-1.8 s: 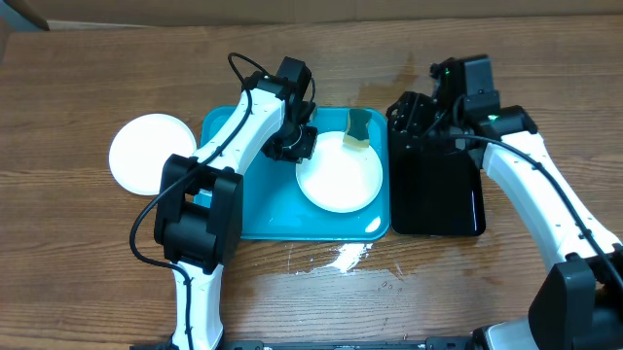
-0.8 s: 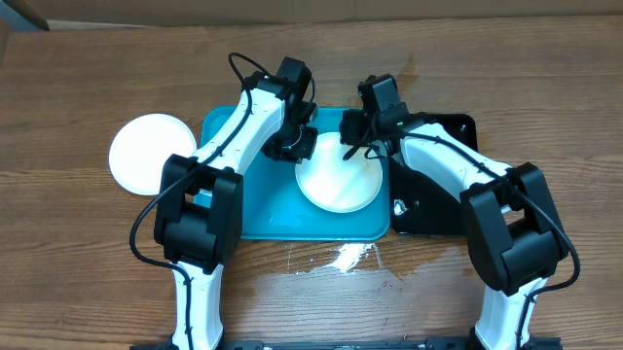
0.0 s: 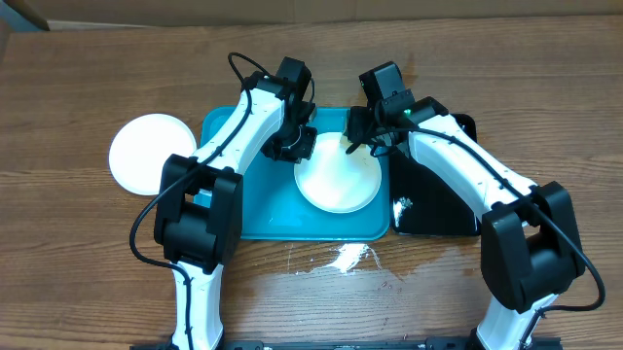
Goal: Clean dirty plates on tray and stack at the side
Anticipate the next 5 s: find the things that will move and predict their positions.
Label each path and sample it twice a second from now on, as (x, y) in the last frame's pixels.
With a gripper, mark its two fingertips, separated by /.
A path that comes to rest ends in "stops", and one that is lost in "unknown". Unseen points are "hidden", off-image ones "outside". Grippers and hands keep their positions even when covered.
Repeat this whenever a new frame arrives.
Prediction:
white plate: (337, 173) (337, 173) (336, 173) (336, 174) (335, 174) (329, 161) (323, 148) (342, 149) (364, 149) (381, 138) (408, 108)
green and yellow sponge: (352, 135) (351, 134) (352, 136) (353, 137) (354, 139) (396, 155) (438, 171) (446, 175) stops
robot's left gripper: (299, 160)/(299, 160) (299, 160)/(299, 160) (299, 159)/(299, 159) (298, 158)/(298, 158) (295, 164)/(296, 164) (292, 146)/(292, 146) (281, 139)/(281, 139) (299, 140)/(299, 140) (323, 141)/(323, 141) (341, 125)/(341, 125) (369, 90)/(369, 90)
robot's right gripper: (350, 128)/(370, 129) (342, 125)/(372, 128) (355, 133)/(360, 133) (362, 133)/(363, 133) (357, 142)/(359, 142) (431, 143)/(445, 148) (450, 139)/(491, 157) (449, 134)/(492, 153) stops

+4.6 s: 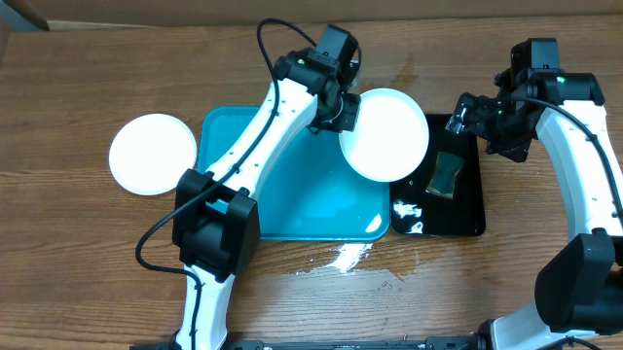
white plate: (384, 134) (415, 101) (438, 93) (444, 87) (435, 78) (429, 74) (427, 76) (421, 85) (411, 99) (407, 107) (421, 91)
robot's left gripper: (344, 121)/(344, 121) (373, 86)/(373, 86) (400, 72)/(400, 72) (408, 73)/(408, 73) (402, 69)/(402, 69) (388, 67)/(388, 67) (388, 71)/(388, 71) (380, 80)/(380, 80) (370, 80)/(370, 81) (373, 81)/(373, 82) (388, 71)/(388, 71)
robot's right gripper: (449, 129)/(492, 148) (449, 129)/(492, 148) (449, 129)/(492, 148) (449, 129)/(492, 148) (449, 129)/(492, 148) (449, 129)/(492, 148) (449, 129)/(492, 148) (449, 129)/(492, 148) (449, 129)/(492, 148) (489, 106)/(528, 133) (597, 124)/(618, 169)

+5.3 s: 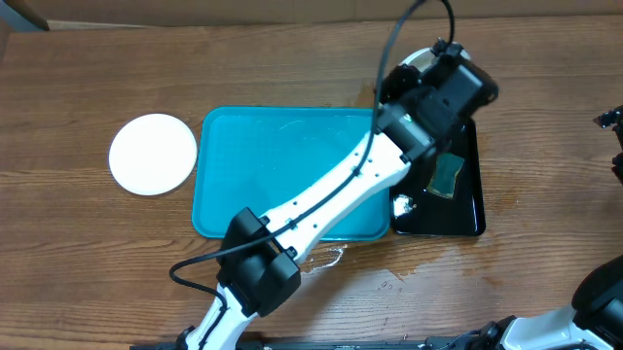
white plate: (430, 82) (425, 94) (425, 104) (429, 107) (433, 107) (438, 95) (430, 92) (388, 65) (281, 97) (194, 126) (160, 145)
robot's left gripper: (396, 71)/(396, 72) (393, 88)/(393, 88) (396, 101)/(396, 101) (400, 116)/(401, 116) (415, 96)/(416, 96) (422, 87)/(423, 87) (415, 80)/(415, 80) (365, 57)/(365, 57) (247, 71)/(247, 71) (138, 137)/(138, 137) (112, 158)/(123, 150)

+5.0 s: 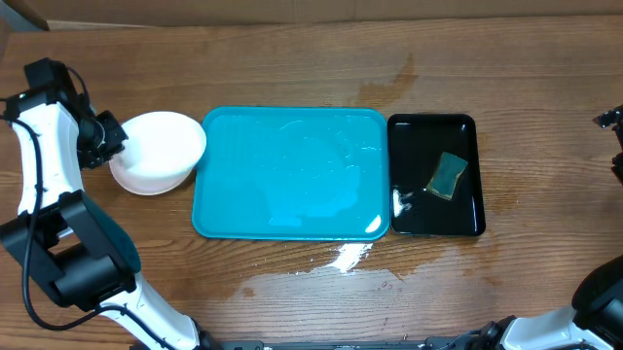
robot's left gripper: (112, 158)/(123, 150) (124, 153)/(148, 133) (202, 117)/(241, 106) (255, 117)/(295, 116) (257, 117)/(297, 116) (257, 117)/(297, 116) (257, 117)/(297, 116) (257, 117)/(297, 116) (257, 117)/(297, 116) (257, 117)/(297, 116) (277, 94)/(325, 107)
robot's right gripper: (596, 123)/(616, 168) (596, 123)/(616, 168) (596, 123)/(616, 168) (582, 118)/(605, 162) (435, 90)/(477, 110) (514, 124)/(580, 116) (527, 181)/(590, 180) (482, 186)/(531, 189) (469, 194)/(515, 199) stops

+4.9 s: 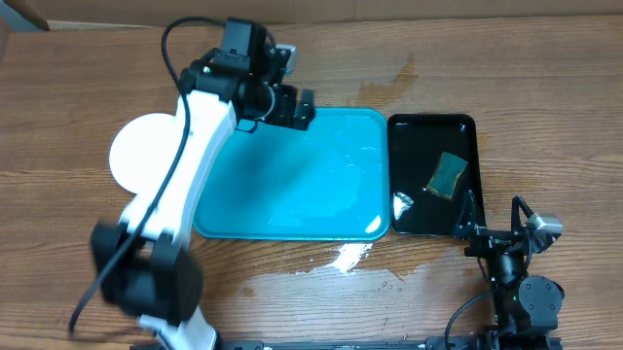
robot's left gripper: (270, 105)/(314, 112) (179, 88)/(249, 109) (123, 218)/(197, 222) (115, 190)/(192, 198) (144, 189)/(204, 196) (166, 206)/(212, 198) (171, 210)/(216, 201) stops

